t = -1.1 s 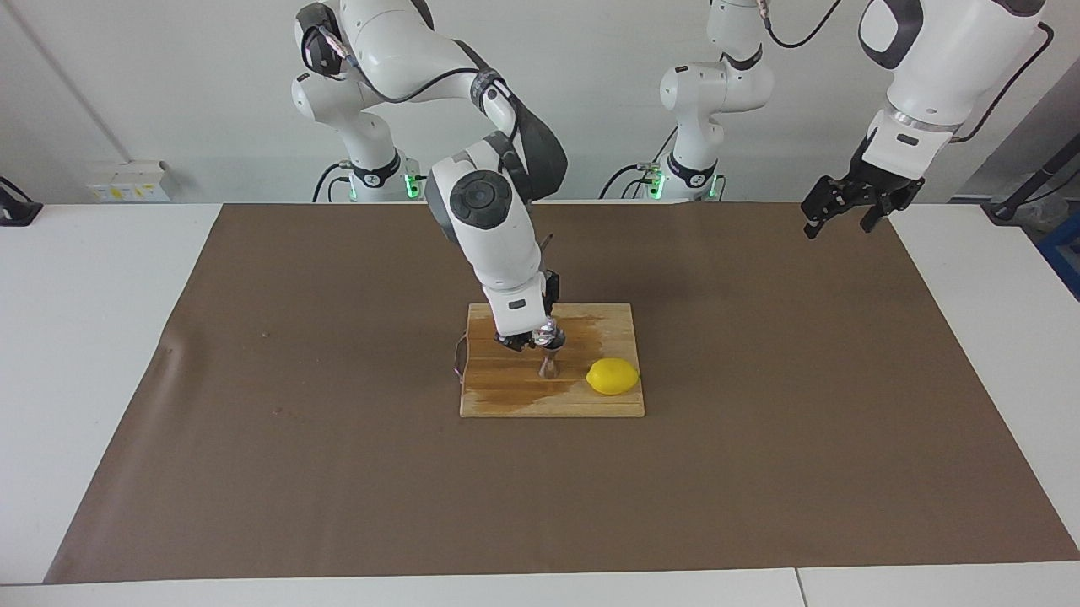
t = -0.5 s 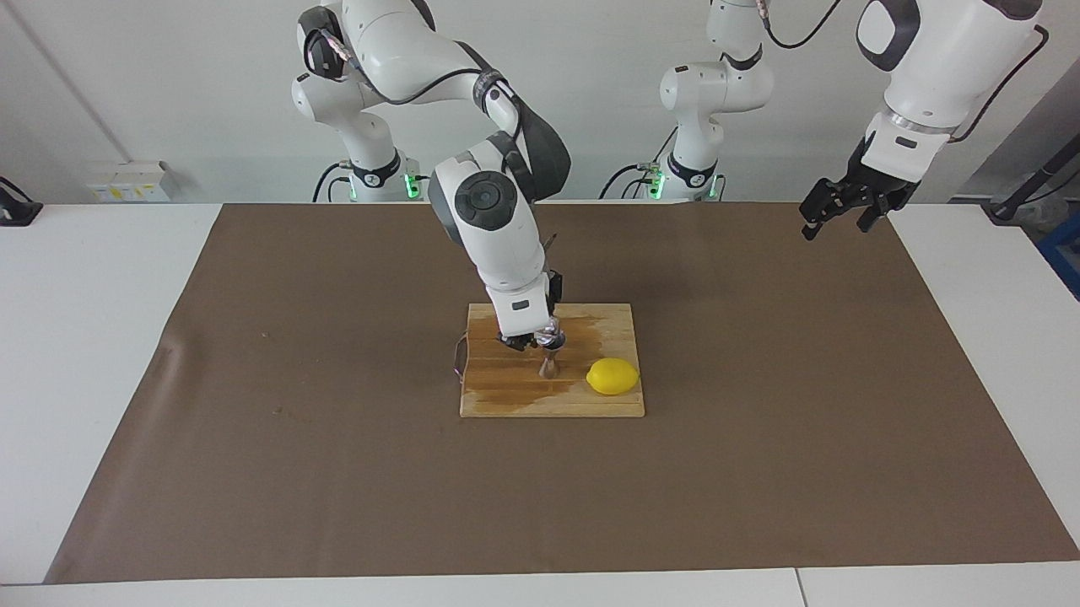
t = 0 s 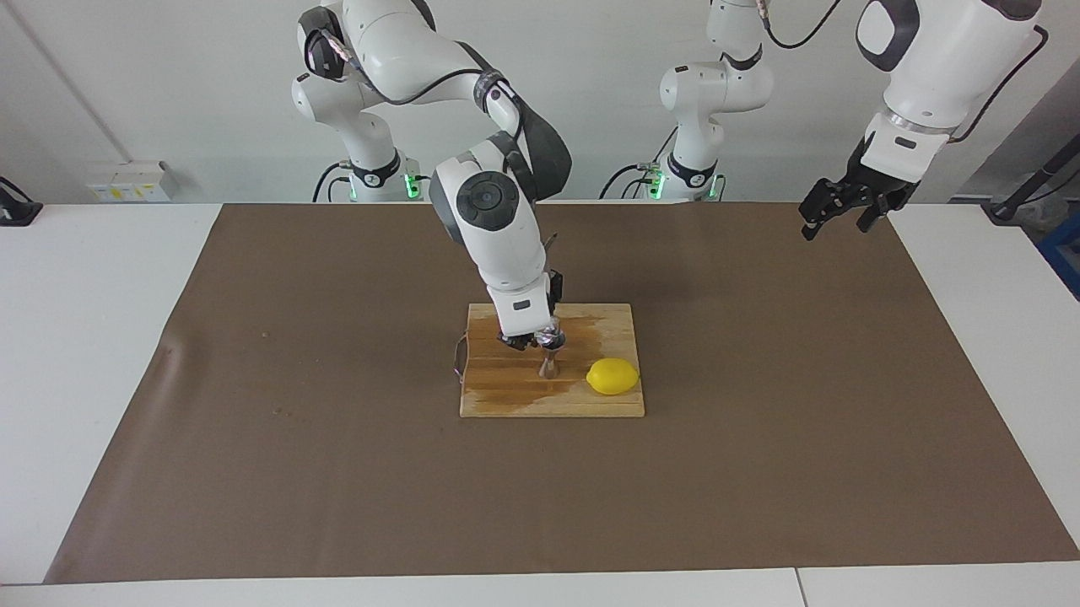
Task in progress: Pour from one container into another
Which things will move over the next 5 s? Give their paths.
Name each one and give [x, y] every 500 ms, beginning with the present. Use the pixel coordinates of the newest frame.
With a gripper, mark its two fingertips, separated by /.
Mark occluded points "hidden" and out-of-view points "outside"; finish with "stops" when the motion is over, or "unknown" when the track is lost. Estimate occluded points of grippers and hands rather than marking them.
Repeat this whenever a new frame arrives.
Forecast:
small clear glass: [548, 334] [548, 334] [548, 334] [548, 334] [549, 334] [544, 329] [503, 316] [405, 335] [306, 354] [262, 363] [275, 361]
robot's right gripper: [534, 343]/[549, 323] [534, 345]/[548, 324] [534, 344]/[549, 324] [534, 344]/[550, 324] [535, 344]/[551, 324] [540, 341]/[557, 321] [495, 336]/[510, 310] [362, 376]/[377, 348] [264, 390]/[280, 363] [274, 378]/[287, 355] [279, 380]/[292, 359]

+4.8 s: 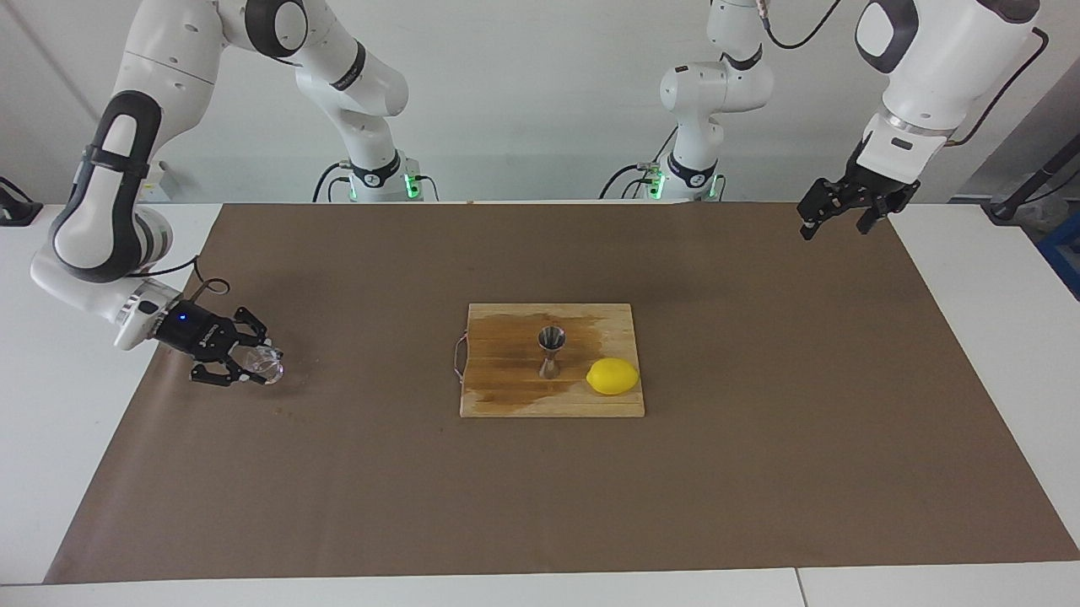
small clear glass: [263, 363] [286, 359] stops
robot's right gripper: [268, 381]/[282, 359] [292, 375]/[303, 354] [301, 370]/[310, 349] [296, 373]/[309, 344] [295, 377]/[313, 335] [282, 363]/[316, 317] [263, 357]/[317, 335] [244, 298]/[304, 299] [192, 213]/[254, 218] [204, 210]/[266, 215] [210, 208]/[272, 213]

